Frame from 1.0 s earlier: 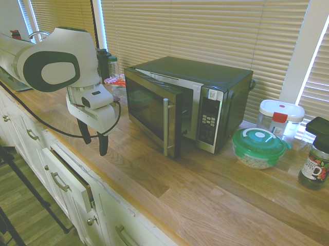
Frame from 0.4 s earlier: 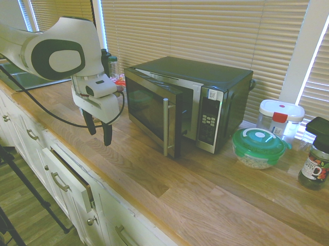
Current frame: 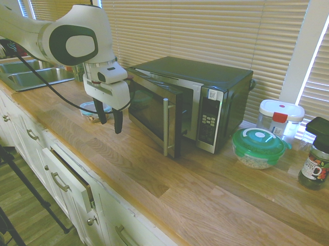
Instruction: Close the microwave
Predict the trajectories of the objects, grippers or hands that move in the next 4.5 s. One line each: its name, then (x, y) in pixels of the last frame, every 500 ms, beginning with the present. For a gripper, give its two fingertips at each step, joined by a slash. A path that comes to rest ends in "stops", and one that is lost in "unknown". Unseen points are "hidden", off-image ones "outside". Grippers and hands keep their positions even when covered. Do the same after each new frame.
black and steel microwave door: (151, 110) (151, 110) (151, 110) (154, 108) (158, 107) (160, 105) stops
white robot gripper with black fingers: (104, 123)/(118, 133) (117, 113)/(131, 122) (131, 106)/(147, 115) (145, 102)/(161, 111) (153, 100)/(170, 108) (154, 96)/(172, 104) (156, 91)/(174, 98) (155, 92)/(173, 99) (139, 102)/(157, 110) (121, 124)/(137, 135)

